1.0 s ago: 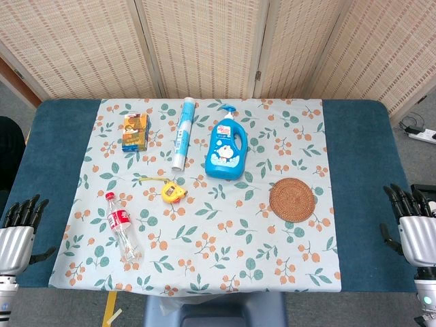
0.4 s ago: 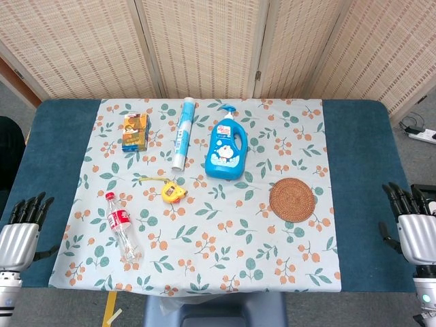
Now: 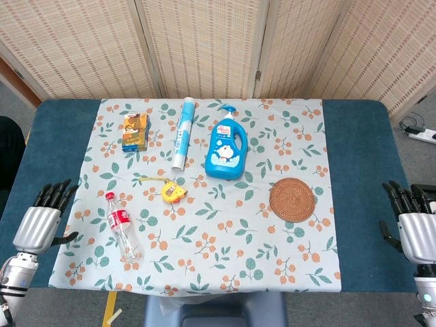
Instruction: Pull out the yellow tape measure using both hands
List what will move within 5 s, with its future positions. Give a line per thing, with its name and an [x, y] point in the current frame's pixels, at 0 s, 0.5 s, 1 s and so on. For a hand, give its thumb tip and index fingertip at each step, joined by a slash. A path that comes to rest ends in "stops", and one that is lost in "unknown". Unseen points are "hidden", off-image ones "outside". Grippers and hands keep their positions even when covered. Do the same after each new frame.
yellow tape measure: [173, 193] [173, 193] [173, 193] [173, 193] [172, 194] [170, 195] [170, 197] [170, 197] [176, 195] [188, 198] [197, 202]
left robot hand: [78, 233]/[78, 185] [127, 211]/[141, 174] [157, 200]/[174, 176] [163, 203]/[181, 180] [163, 205]/[178, 186] [160, 206]/[168, 193] [162, 209]/[168, 195] [165, 208]/[169, 194] [173, 207]/[180, 187] [184, 212]/[195, 188] [193, 215]/[204, 190]
right robot hand: [381, 221]/[383, 183] [381, 221]/[382, 184] [384, 223]/[385, 185] [386, 224]/[388, 187] [387, 224]/[389, 187] [385, 224]/[387, 187] [386, 225]/[389, 188] [387, 226]/[390, 189] [366, 221]/[362, 190] [301, 211]/[292, 195] [251, 208]/[242, 199]

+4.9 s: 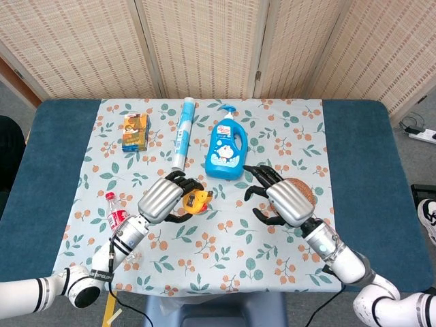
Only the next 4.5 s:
yellow tape measure: [196, 202] [203, 204] [206, 205] [208, 207] [210, 206] [208, 204] [208, 204] [198, 201] [182, 198] [170, 195]
left robot hand: [191, 215]/[203, 189] [198, 217]/[210, 191] [201, 218]/[214, 193] [204, 219]/[217, 195] [205, 219]/[218, 195] [204, 217]/[217, 192] [203, 217]/[216, 192] [193, 213]/[205, 190] [178, 209]/[189, 187] [166, 207]/[177, 185]
right robot hand: [253, 209]/[245, 200] [239, 204]/[231, 195] [234, 203]/[226, 195] [231, 203]/[223, 195] [230, 204]/[223, 196] [232, 204]/[223, 196] [233, 203]/[230, 200] [237, 204]/[235, 202] [252, 209]/[249, 207] [279, 220]/[277, 218]

